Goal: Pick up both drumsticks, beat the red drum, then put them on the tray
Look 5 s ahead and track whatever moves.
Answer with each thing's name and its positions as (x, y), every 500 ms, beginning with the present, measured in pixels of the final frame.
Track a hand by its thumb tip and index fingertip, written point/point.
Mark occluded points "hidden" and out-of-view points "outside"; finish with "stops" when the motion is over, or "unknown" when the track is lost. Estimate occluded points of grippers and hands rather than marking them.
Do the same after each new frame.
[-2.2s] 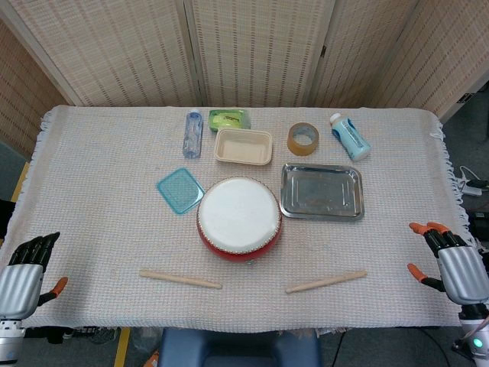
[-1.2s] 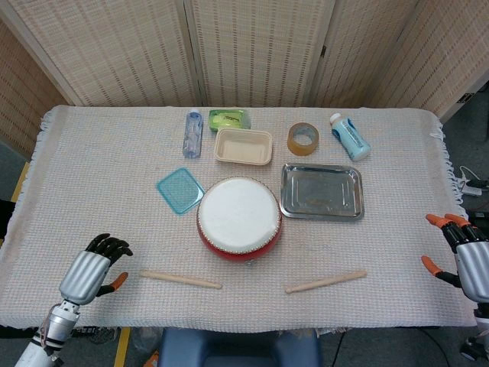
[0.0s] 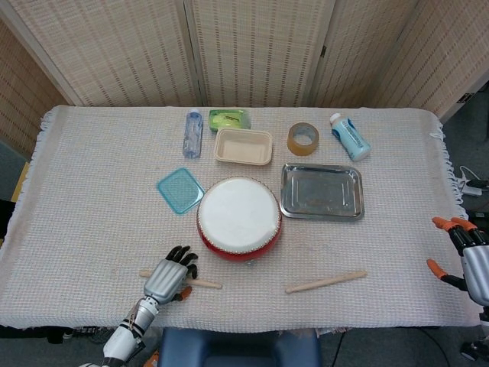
wooden drumstick: (180, 280) (182, 280) (175, 273) (165, 262) (157, 252) (149, 246) (144, 246) (144, 254) (145, 259) (149, 264) (156, 265)
left robot hand: (190, 288)/(194, 278) (193, 285)/(195, 278) (187, 273)/(186, 264) (171, 257)/(174, 257) (157, 244)/(167, 256) (154, 236)/(164, 249) (157, 237)/(160, 245) (163, 249)/(154, 251) (171, 263)/(156, 264) (182, 271)/(161, 272) (188, 274)/(166, 275)

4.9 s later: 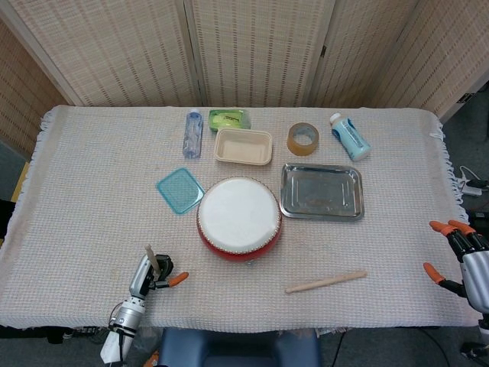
wooden drumstick: (155, 265) (161, 267) (155, 268) (139, 268) (135, 272) (134, 273) (131, 272) (132, 274) (134, 275) stops
wooden drumstick: (326, 282) (326, 282) (326, 282) (326, 282) (326, 282) (326, 282) (325, 270) (324, 255) (339, 244) (344, 241) (340, 242)
left robot hand: (187, 274)/(165, 274) (182, 269)/(165, 275) (166, 263)/(154, 272) (145, 259)/(136, 267) (142, 263)/(132, 272) (142, 265)/(133, 273) (140, 265)/(130, 272) (142, 267)/(132, 274) (144, 269)/(133, 275) stops
right robot hand: (425, 264)/(430, 222) (424, 265)/(430, 223) (395, 274)/(395, 241) (340, 291)/(333, 272) (318, 291)/(310, 278) (313, 290)/(305, 280) (310, 278)/(307, 270) (322, 257)/(314, 241) (343, 242)/(331, 240) (341, 249)/(330, 246) (325, 264)/(322, 261)

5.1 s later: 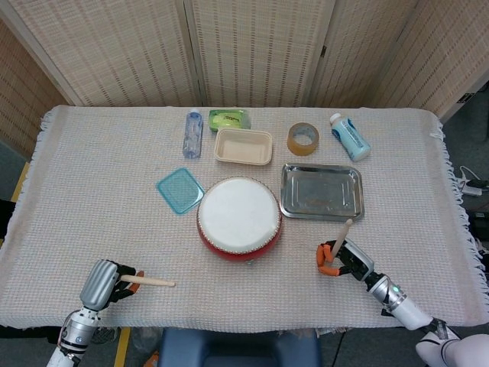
wooden drumstick: (132, 279) (131, 279) (129, 279) (129, 276) (139, 259) (153, 222) (171, 213) (181, 214) (180, 212) (184, 216) (186, 217)
wooden drumstick: (339, 242) (336, 244) (323, 251) (321, 258) (328, 235) (306, 197) (291, 190) (287, 190) (290, 195) (288, 189) (286, 189)
left robot hand: (141, 272)/(131, 278) (140, 272)/(130, 278) (139, 272)/(129, 278) (138, 268)/(128, 274) (139, 252)/(131, 257) (145, 223)/(142, 221) (163, 214)/(159, 212) (173, 214)/(169, 212) (172, 212)/(168, 210) (176, 216)/(172, 213) (178, 217)/(173, 214)
right robot hand: (320, 268)/(320, 265) (309, 275)/(320, 271) (301, 277)/(319, 272) (304, 270)/(324, 267) (322, 245)/(337, 241) (310, 208)/(318, 203) (294, 202)/(300, 197) (290, 201)/(297, 196) (294, 205)/(300, 200) (290, 199)/(297, 195) (290, 198)/(296, 194)

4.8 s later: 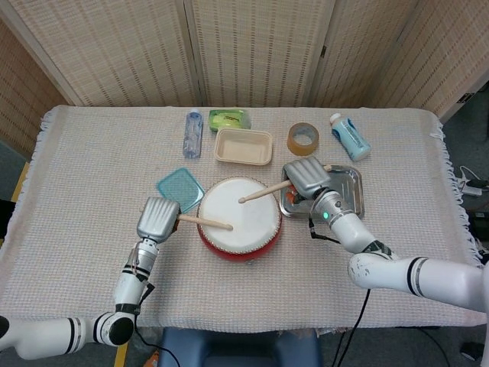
wooden drumstick: (187, 219) (184, 215) (182, 210) (175, 211) (167, 213) (164, 213) (168, 213) (188, 213) (208, 213) (211, 208) (215, 210)
wooden drumstick: (285, 184) (288, 194) (291, 193) (318, 181) (342, 187) (329, 196) (327, 197) (326, 205) (325, 209) stops
left robot hand: (179, 218)/(174, 216) (177, 215)/(172, 213) (174, 210)/(170, 209) (168, 210)/(163, 209) (159, 212)/(155, 210) (156, 213)/(151, 210) (159, 213)/(155, 210) (179, 213)/(175, 210) (198, 213)/(194, 210) (204, 210)/(200, 207) (208, 212)/(204, 209)
right robot hand: (288, 195)/(295, 190) (292, 202)/(298, 198) (294, 203)/(300, 198) (317, 192)/(326, 187) (342, 199)/(350, 193) (333, 202)/(336, 190) (330, 203)/(325, 176) (303, 209)/(296, 182) (270, 215)/(262, 190) (240, 228)/(233, 204) (228, 221)/(229, 207)

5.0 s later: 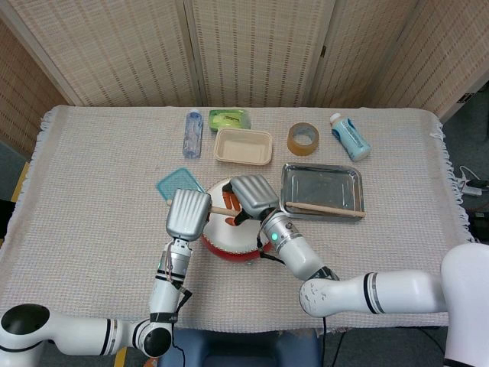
wooden drumstick: (215, 210) (217, 211) (219, 210) (222, 210) (236, 210) (277, 206) (319, 193) (334, 190) (327, 195) stops
left robot hand: (209, 212)/(205, 209) (210, 213)/(206, 209) (212, 214)/(208, 205) (213, 215)/(211, 181) (208, 212)/(209, 165) (191, 200)/(186, 158) (163, 204)/(159, 166) (136, 216)/(127, 175) (123, 219)/(112, 177) (103, 224)/(90, 183) (80, 247)/(65, 206)
right robot hand: (227, 220)/(229, 207) (225, 220)/(230, 209) (227, 218)/(233, 209) (232, 218)/(238, 208) (247, 218)/(252, 208) (286, 214)/(292, 205) (327, 201)/(332, 192) (342, 196)/(344, 188) (333, 200)/(329, 177) (351, 200)/(348, 164) (409, 243)/(418, 191)

